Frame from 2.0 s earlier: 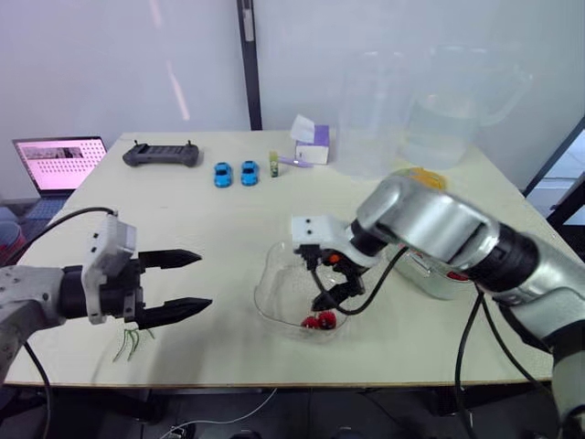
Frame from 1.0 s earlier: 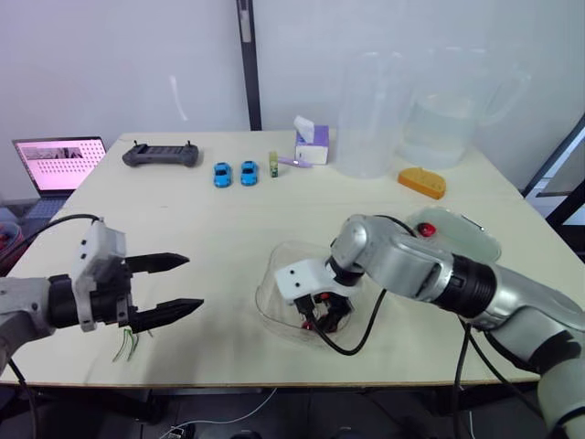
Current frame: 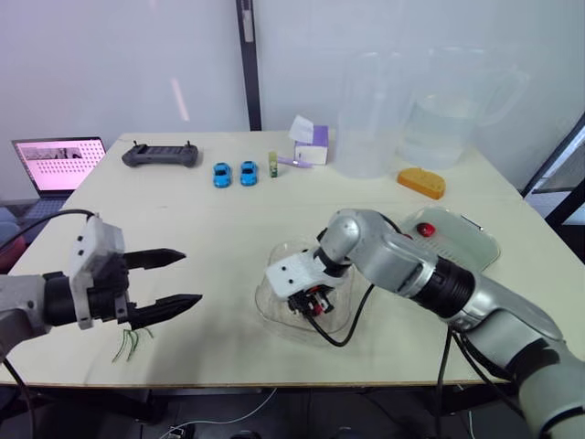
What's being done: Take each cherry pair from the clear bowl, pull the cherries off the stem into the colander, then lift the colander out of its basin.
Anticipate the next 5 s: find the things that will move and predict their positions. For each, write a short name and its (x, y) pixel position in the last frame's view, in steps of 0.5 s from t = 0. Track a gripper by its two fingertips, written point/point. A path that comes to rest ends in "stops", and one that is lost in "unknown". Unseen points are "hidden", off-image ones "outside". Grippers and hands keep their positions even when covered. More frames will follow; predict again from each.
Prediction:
red cherry: (314, 309) hidden (309, 300) (308, 295) (302, 284) (298, 265) (295, 236) (293, 207) (292, 196) (292, 196) (289, 201)
red cherry: hidden (291, 305) (293, 305) (294, 301) (295, 293) (292, 276) (283, 246) (274, 216) (271, 204) (270, 203) (266, 208)
green forked cherry stem: hidden hidden (303, 289) (299, 284) (289, 275) (284, 257) (285, 224) (286, 191) (286, 177) (286, 177) (282, 182)
left gripper: (186, 256)/(203, 295) (193, 260)/(208, 300) (199, 262)/(212, 304) (200, 259)/(213, 300) (200, 252)/(214, 291) (210, 233)/(225, 268) (237, 200)/(255, 224) (264, 166)/(284, 180) (284, 159)/(301, 171) (285, 164)/(292, 166) (282, 166)/(286, 167)
right gripper: (303, 309)/(315, 316) (298, 298)/(302, 311) (307, 293)/(303, 312) (306, 287)/(301, 311) (301, 276)/(298, 297) (298, 258)/(294, 277) (297, 228)/(287, 246) (296, 198)/(280, 215) (296, 185)/(277, 201) (295, 185)/(277, 201) (305, 177)/(275, 217)

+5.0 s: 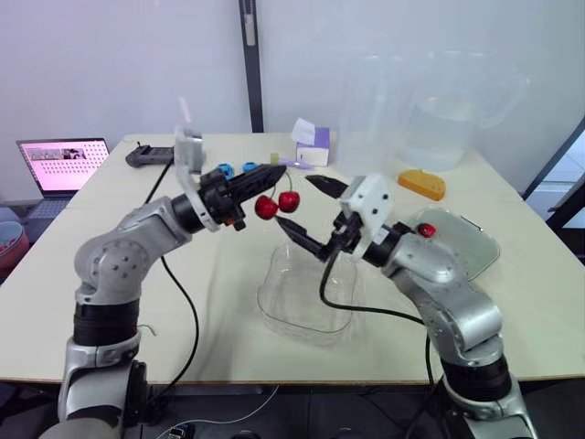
red cherry: (289, 201) (286, 210) (286, 215) (297, 219) (315, 225) (332, 230) (406, 232) (442, 260) (449, 267) hidden hidden
red cherry: (266, 208) (263, 215) (263, 220) (264, 221) (266, 219) (268, 218) (269, 224) (273, 226) (281, 227) stops
green forked cherry stem: (282, 182) (280, 191) (281, 196) (283, 196) (284, 196) (286, 196) (286, 202) (290, 203) (297, 203) stops
left gripper: (282, 166)/(286, 167) (282, 174)/(287, 177) (284, 180)/(288, 182) (286, 180)/(290, 183) (288, 180)/(293, 182) (290, 179)/(295, 181) (291, 184)/(295, 187) (294, 186)/(298, 188) (301, 185)/(305, 188) (305, 186)/(309, 189) (306, 186)/(310, 189)
right gripper: (305, 177)/(275, 217) (302, 193)/(278, 220) (294, 204)/(277, 220) (298, 211)/(285, 223) (312, 218)/(302, 230) (327, 225)/(318, 236) (402, 228)/(396, 239) (421, 207)/(404, 226) (327, 220)/(319, 249) (276, 217)/(265, 243) (275, 222)/(267, 235)

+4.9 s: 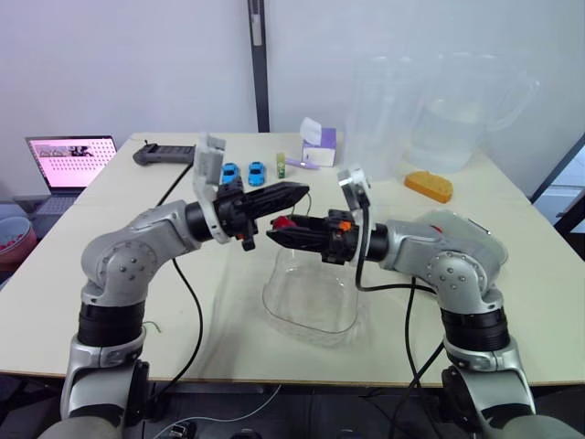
red cherry: hidden hidden hidden hidden hidden (460, 266) (460, 266) (467, 270) (476, 273) stops
red cherry: (283, 227) (287, 233) (291, 239) (295, 245) (359, 246) (422, 248) (435, 253) (441, 255) (449, 256) (449, 251) (449, 248)
green forked cherry stem: (301, 203) (302, 206) (304, 209) (305, 211) (298, 212) (291, 212) (278, 215) (187, 285) (156, 329) stops
left gripper: (305, 186)/(310, 188) (307, 187)/(311, 190) (308, 189)/(313, 192) (310, 191)/(314, 194) (303, 191)/(307, 194) (297, 191)/(300, 194) (282, 194)/(287, 197) (192, 268)/(196, 271) (137, 300)/(157, 305) (128, 254)/(152, 280) (212, 224)/(220, 260)
right gripper: (273, 220)/(266, 233) (280, 227)/(271, 241) (286, 234)/(276, 248) (292, 241)/(282, 256) (358, 241)/(351, 254) (424, 241)/(419, 252) (435, 182)/(421, 217) (321, 212)/(338, 262) (317, 209)/(331, 255) (338, 219)/(349, 262) (417, 216)/(405, 251)

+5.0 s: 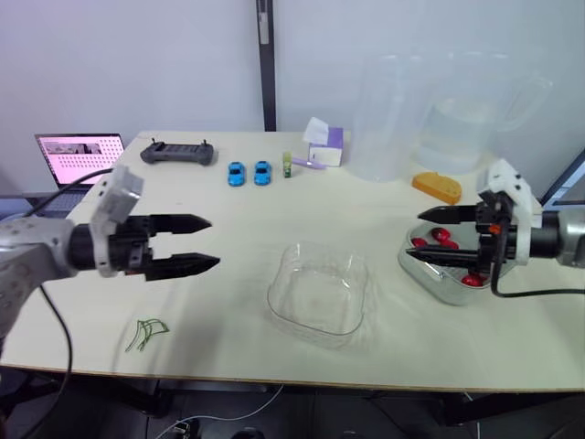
red cherry: (476, 273) (476, 273) (474, 272) (473, 272) (472, 270) (469, 262) hidden hidden hidden hidden hidden
red cherry: (449, 248) (447, 247) (445, 246) (443, 246) (444, 245) (449, 239) (457, 230) (465, 221) (471, 217) (474, 219) (450, 214)
pale green colander: (455, 256) (455, 256) (454, 256) (452, 256) (453, 254) (454, 247) (460, 237) (465, 226) (470, 221) (472, 223) (449, 216)
red cherry: (440, 234) (440, 234) (438, 234) (436, 233) (435, 233) (433, 228) (438, 216) (443, 204) (448, 198) (450, 199) (425, 197)
red cherry: (418, 244) (418, 244) (418, 244) (418, 244) (417, 242) (419, 238) (425, 227) (432, 216) (436, 210) (438, 212) (416, 210)
red cherry: (472, 282) (469, 281) (469, 281) (469, 281) (466, 276) (463, 267) (474, 257) (485, 248) (492, 243) (496, 245) hidden
left gripper: (212, 224)/(220, 260) (256, 210)/(260, 243) (252, 223)/(260, 259) (248, 232)/(259, 270) (250, 226)/(262, 265) (255, 225)/(266, 264) (257, 225)/(268, 265) (260, 226)/(269, 266) (260, 226)/(269, 267) (261, 225)/(269, 265) (254, 226)/(264, 266)
right gripper: (417, 216)/(405, 251) (508, 250)/(478, 282) (454, 257)/(438, 278) (414, 264)/(409, 273) (420, 262)/(416, 268) (424, 257)/(421, 263) (434, 248)/(430, 254) (443, 239)/(440, 245) (450, 235)/(447, 241) (453, 237)/(449, 243) (433, 233)/(430, 238)

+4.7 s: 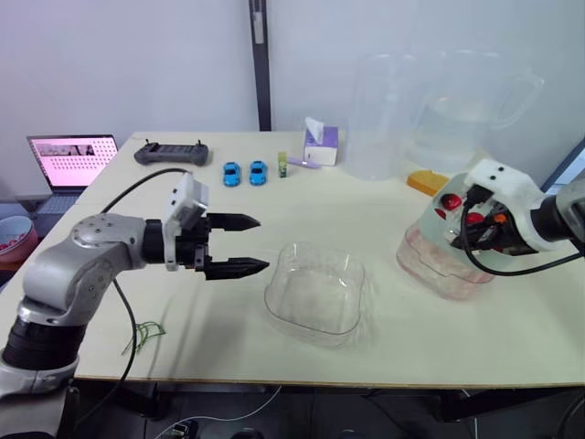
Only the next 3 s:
red cherry: (474, 220) (434, 209) (394, 198) (362, 201) (345, 225) (346, 225) (350, 226)
pale green colander: (473, 224) (434, 211) (395, 197) (364, 199) (347, 223) (349, 223) (353, 224)
red cherry: (450, 201) (409, 193) (368, 186) (336, 192) (318, 219) (320, 219) (324, 219)
red cherry: (439, 214) (401, 207) (364, 199) (335, 206) (319, 234) (321, 234) (324, 235)
red cherry: (497, 247) hidden hidden hidden (366, 239) (367, 239) (371, 240)
left gripper: (261, 223)/(270, 263) (249, 228)/(261, 267) (237, 234)/(252, 271) (224, 239)/(242, 277) (209, 246)/(230, 285) (200, 232)/(223, 264) (187, 236)/(212, 261)
right gripper: (453, 239)/(450, 244) (420, 229)/(417, 234) (387, 219)/(384, 224) (362, 222)/(360, 229) (349, 243)/(348, 253) (396, 189)/(383, 218) (464, 220)/(439, 241)

